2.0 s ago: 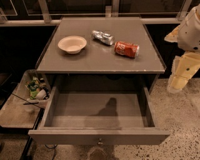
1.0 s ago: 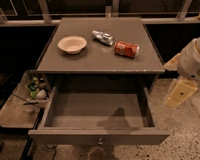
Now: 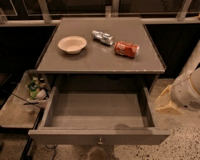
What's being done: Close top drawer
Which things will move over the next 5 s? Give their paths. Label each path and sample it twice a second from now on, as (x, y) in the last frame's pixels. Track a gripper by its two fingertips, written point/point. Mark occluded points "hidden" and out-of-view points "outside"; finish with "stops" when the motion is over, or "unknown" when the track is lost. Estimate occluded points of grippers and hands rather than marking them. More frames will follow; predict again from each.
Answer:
gray wooden drawer: (99, 109) (99, 109) (99, 109) (99, 109) (99, 109) (99, 109) (99, 109) (99, 109) (99, 109) (99, 107) (99, 102)
robot gripper with yellow fingers: (154, 104)/(155, 109) (152, 110)/(152, 114) (147, 123)/(147, 126) (140, 133)/(140, 136) (133, 141)/(133, 144) (128, 144)/(129, 147) (126, 144)/(127, 148) (126, 144)/(127, 148) (127, 144)/(127, 149) (129, 134)/(127, 159) (127, 128)/(125, 153)

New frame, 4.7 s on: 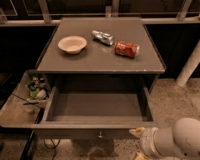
gray wooden drawer: (99, 105) (99, 100) (100, 97) (100, 95) (100, 95) (100, 94) (100, 88) (100, 81) stops
robot gripper with yellow fingers: (129, 131)/(129, 159) (125, 127)/(123, 149) (123, 124)/(122, 135) (122, 122)/(122, 124) (122, 122)/(122, 124) (123, 119)/(121, 125) (126, 107)/(122, 124) (128, 98)/(122, 118) (127, 96)/(125, 104) (129, 90)/(126, 99) (134, 82)/(124, 107)

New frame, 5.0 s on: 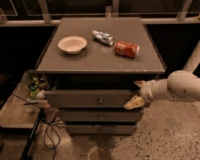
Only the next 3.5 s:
robot gripper with yellow fingers: (134, 82)/(124, 107) (137, 81)/(126, 112) (137, 85)/(130, 116) (134, 91)/(130, 115) (128, 96)/(126, 105) (125, 98)/(124, 100) stops

